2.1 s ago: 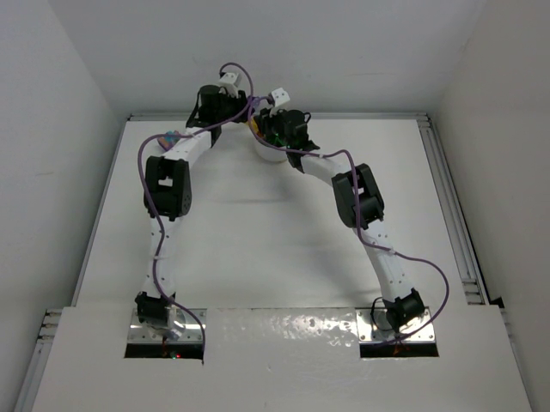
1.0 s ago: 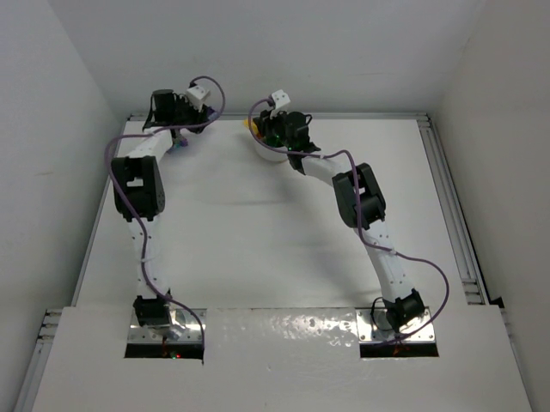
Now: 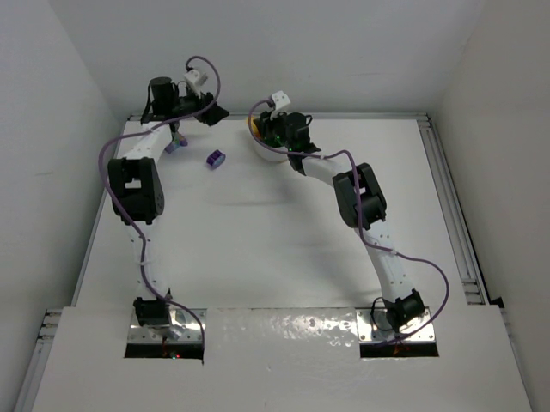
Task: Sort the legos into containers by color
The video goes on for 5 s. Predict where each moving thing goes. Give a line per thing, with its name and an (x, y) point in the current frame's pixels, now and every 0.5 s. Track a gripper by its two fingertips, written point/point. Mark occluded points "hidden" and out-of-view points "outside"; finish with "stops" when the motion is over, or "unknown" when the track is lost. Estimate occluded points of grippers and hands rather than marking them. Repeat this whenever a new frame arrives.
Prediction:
long yellow lego plate: (255, 128) (256, 126) (256, 126) (255, 127) (256, 128) (259, 126) (263, 129) (265, 133) (267, 136) stops
robot's left gripper: (219, 105)/(228, 113) (233, 129)/(241, 124) (244, 119)/(250, 111) (251, 122)/(257, 114) (258, 117)/(258, 116) (257, 108)/(258, 107) (270, 115)/(271, 116) (264, 117)/(274, 122) (261, 125)/(271, 132) (258, 133)/(268, 142) (255, 148)/(260, 161)
robot's right gripper: (256, 119)/(262, 116) (256, 120)/(262, 117) (256, 121)/(261, 118) (256, 122)/(262, 118) (255, 122)/(261, 119) (256, 115)/(262, 111) (268, 94)/(275, 90) (271, 97)/(278, 94) (279, 98)/(287, 95) (285, 108)/(294, 105) (289, 107)/(299, 104)

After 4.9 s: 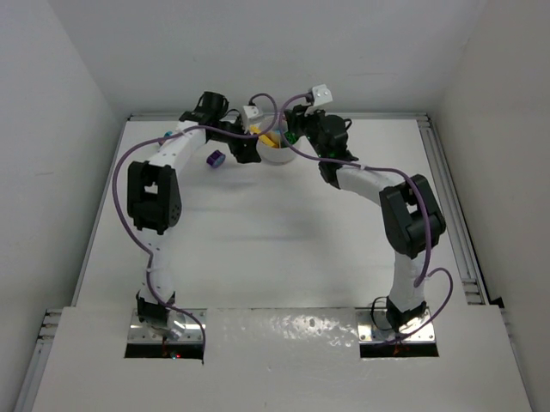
purple lego brick: (216, 159) (216, 159) (216, 159) (219, 150) (251, 100) (261, 104) (265, 112) (268, 119) (269, 123) stops
robot's left gripper: (256, 146)/(261, 159) (217, 127)/(234, 142) (207, 155)/(220, 164) (211, 154)/(217, 156) (242, 99)/(248, 102) (258, 111)/(264, 113) (261, 115)/(267, 116) (261, 119)/(271, 122) (263, 119)/(271, 122) (267, 110)/(275, 112) (229, 94)/(239, 95)
robot's right gripper: (288, 108)/(298, 106) (292, 112)/(302, 109) (292, 122)/(302, 118) (297, 129)/(307, 125) (302, 138)/(313, 134) (306, 143)/(317, 139) stops

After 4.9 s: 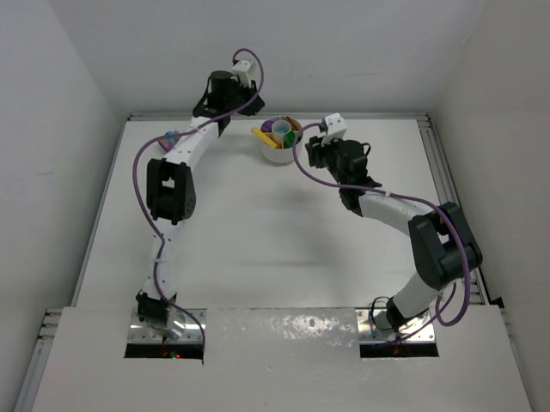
teal lego brick: (172, 137) (172, 137) hidden hidden hidden hidden (238, 145) (239, 145) (239, 150) hidden hidden
purple lego with orange pattern: (166, 145) (166, 145) hidden (172, 151) (179, 153) (201, 155) (224, 157) (227, 158) (227, 160) (221, 170) (217, 172)
purple lego with orange pattern: (180, 139) (180, 139) (180, 139) (185, 142) (193, 142) (219, 142) (246, 142) (250, 142) (255, 137) (282, 125) (288, 123)
robot's left gripper: (258, 102)/(260, 102) (144, 102)/(166, 104) (161, 129)/(180, 141) (173, 144)/(178, 147) (181, 144)/(186, 147) (232, 133)/(234, 140) (240, 145)/(241, 152) (243, 148)/(243, 155) (242, 147)/(243, 153) (228, 161)/(232, 165) (221, 163)/(227, 166)
robot's right gripper: (308, 143)/(319, 139) (307, 145)/(318, 141) (304, 151)/(315, 146) (302, 155)/(313, 150) (300, 157)/(312, 151) (255, 131)/(268, 129) (246, 147)/(259, 148) (245, 150)/(257, 152) (250, 145)/(255, 146) (281, 133)/(287, 134) (285, 132)/(291, 133)

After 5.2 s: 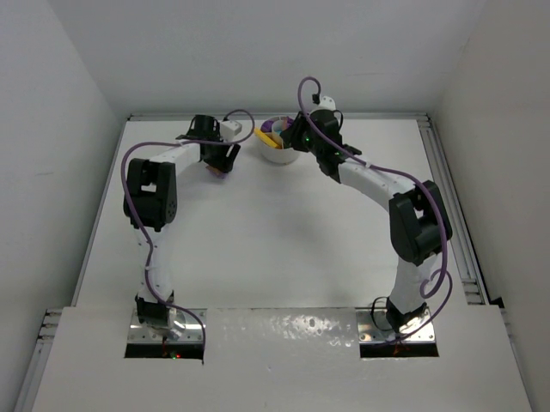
purple lego brick: (268, 126) (268, 126) hidden hidden hidden hidden hidden hidden hidden (273, 145) (273, 146)
long yellow lego plate: (265, 137) (265, 137) (267, 139) (269, 141) (271, 142) (272, 142) hidden hidden hidden (288, 150) (290, 149)
purple lego with orange pattern: (288, 123) (300, 128) (315, 131) (323, 135) (327, 140) (330, 140) (331, 139) (333, 138) (338, 137) stops
robot's left gripper: (218, 160)/(231, 168) (229, 126)/(241, 134) (270, 119)/(275, 125) (277, 132)/(279, 134) (281, 142)/(281, 142) (280, 142)/(281, 142) (280, 144)/(281, 145) (286, 145)/(287, 146) (299, 144)/(301, 146) (300, 134)/(307, 139) (254, 101)/(262, 105)
robot's right gripper: (285, 133)/(291, 134) (293, 138)/(299, 139) (316, 137)/(322, 139) (318, 143)/(324, 144) (324, 148)/(330, 150) (327, 148)/(334, 149) (330, 147)/(336, 148) (331, 146)/(338, 148) (339, 145)/(346, 147) (341, 145)/(348, 146) (336, 142)/(343, 143)

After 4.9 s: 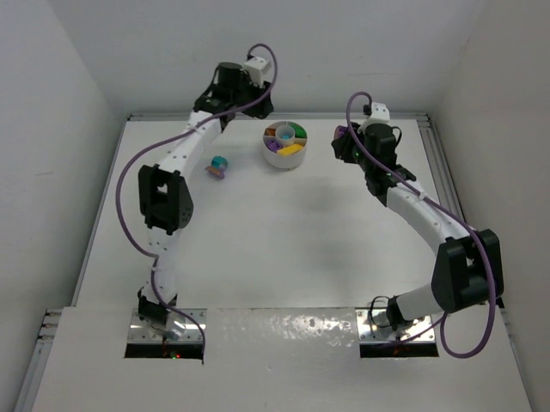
purple lego with orange pattern: (340, 133) (328, 146) (312, 167) (300, 181) (293, 180) (287, 179) (286, 178) (286, 176) (269, 141) (263, 132) (272, 140)
robot's left gripper: (265, 105)/(273, 109) (251, 116)/(258, 124) (266, 134)/(269, 151) (271, 153)/(269, 173) (273, 154)/(271, 172) (284, 169)/(279, 187) (287, 169)/(284, 182) (285, 171)/(284, 179) (261, 131)/(263, 139) (254, 129)/(257, 136) (265, 134)/(269, 140)
robot's right gripper: (337, 141)/(344, 142) (326, 155)/(333, 153) (312, 177)/(317, 172) (303, 190)/(307, 184) (297, 186)/(300, 180) (290, 185)/(292, 178) (288, 182)/(290, 175) (287, 180)/(290, 173) (296, 177)/(314, 159) (298, 157)/(317, 144) (296, 163)/(315, 151)

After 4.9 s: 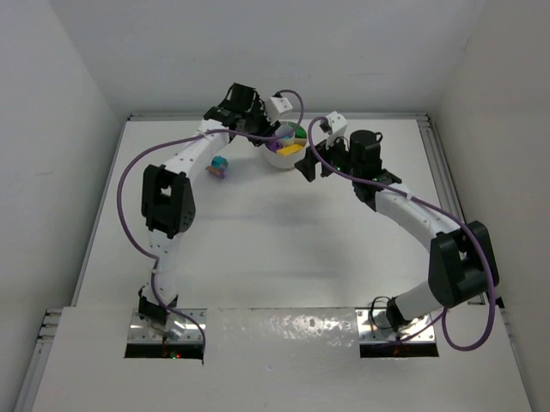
long yellow lego plate: (290, 149) (290, 149) (290, 149) (290, 149) (290, 149) (290, 149) (290, 149) (293, 148) (297, 145) stops
purple lego with orange pattern: (272, 139) (275, 143) (262, 134) (237, 126) (226, 127) stops
robot's left gripper: (264, 132)/(268, 138) (268, 139)/(271, 146) (261, 134)/(265, 139) (225, 122)/(231, 126) (217, 123)/(223, 127) stops
robot's right gripper: (297, 162)/(315, 150) (296, 166)/(315, 154) (299, 163)/(316, 153) (277, 119)/(280, 118) (294, 138)/(300, 138) (315, 130)/(322, 133) (308, 144)/(310, 145) (308, 140)/(308, 141) (309, 132)/(312, 132) (310, 130)/(315, 130) (292, 117)/(296, 117)

